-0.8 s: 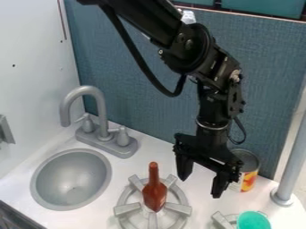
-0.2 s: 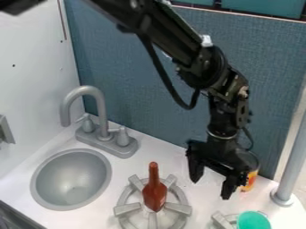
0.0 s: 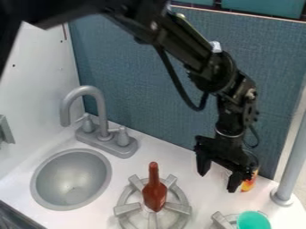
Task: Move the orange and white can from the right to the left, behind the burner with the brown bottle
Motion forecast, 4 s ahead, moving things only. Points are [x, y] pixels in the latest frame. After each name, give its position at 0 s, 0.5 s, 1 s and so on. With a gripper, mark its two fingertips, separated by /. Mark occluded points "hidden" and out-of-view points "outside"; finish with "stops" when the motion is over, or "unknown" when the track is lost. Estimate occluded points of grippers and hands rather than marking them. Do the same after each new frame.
orange and white can: [241, 171] [241, 171] [234, 170] [217, 168] [200, 165] [187, 163] [176, 160] [172, 159] [172, 159]
black robot gripper: [202, 175]/[231, 192] [223, 169]/[249, 186] [228, 164]/[253, 182] [209, 161]/[234, 179] [191, 159]/[216, 175] [173, 152]/[198, 167] [155, 143]/[181, 156] [144, 140]/[172, 151] [137, 141]/[167, 150]

